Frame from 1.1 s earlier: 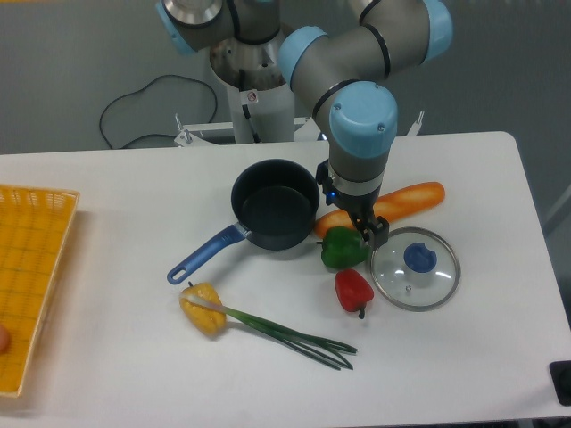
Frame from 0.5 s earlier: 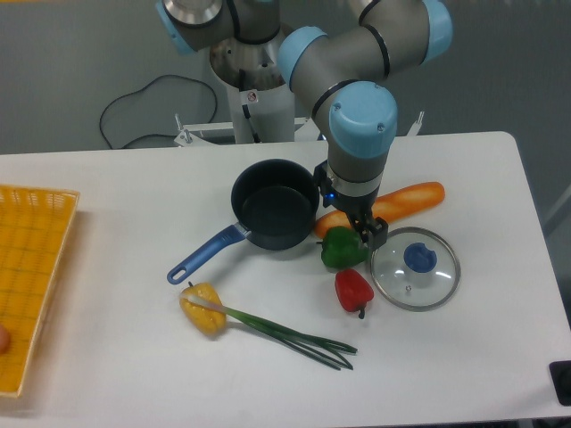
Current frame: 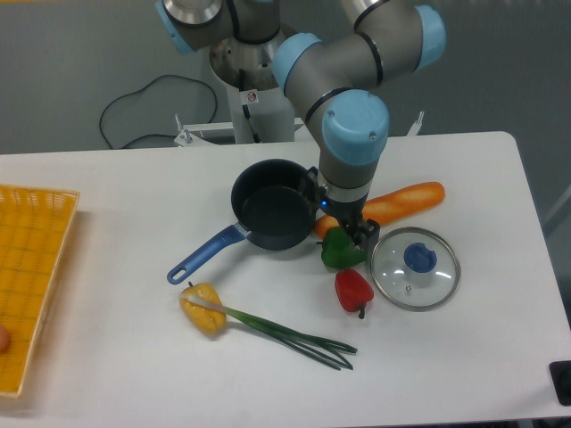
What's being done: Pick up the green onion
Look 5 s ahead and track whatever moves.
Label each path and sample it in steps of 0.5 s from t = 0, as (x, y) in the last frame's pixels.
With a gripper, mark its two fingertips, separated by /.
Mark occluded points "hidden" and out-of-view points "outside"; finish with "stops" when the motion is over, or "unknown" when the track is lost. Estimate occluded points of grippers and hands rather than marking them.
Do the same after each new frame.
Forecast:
gripper: (353, 244)/(317, 209) (329, 269)/(286, 243) (312, 285)/(268, 260) (289, 311)/(250, 281) (278, 315)/(247, 278) (274, 318)/(249, 277) (253, 321)/(234, 277) (240, 326)/(222, 282) (230, 328)/(214, 283) (229, 331)/(215, 287) (227, 336)/(218, 290)

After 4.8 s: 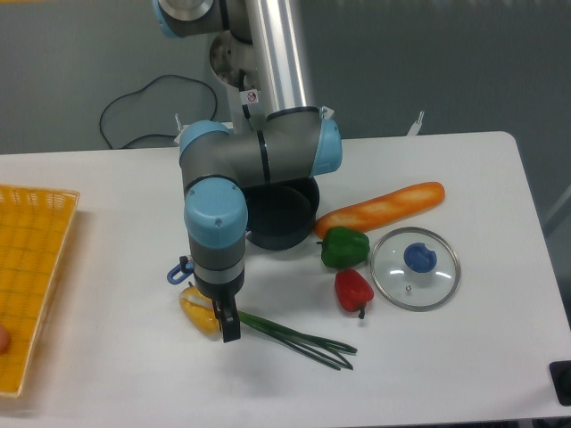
green onion: (275, 332) (275, 332) (275, 332) (275, 332) (275, 332) (275, 332) (276, 334) (278, 333) (280, 331) (282, 329) (285, 314)
gripper: (228, 333)/(216, 288) (229, 337)/(224, 291) (231, 338)/(226, 292) (231, 331)/(227, 299) (232, 332)/(227, 298) (232, 332)/(228, 299) (231, 328)/(228, 307) (232, 321)/(230, 312) (239, 326)/(237, 318) (241, 335)/(240, 327) (246, 333)/(243, 324)

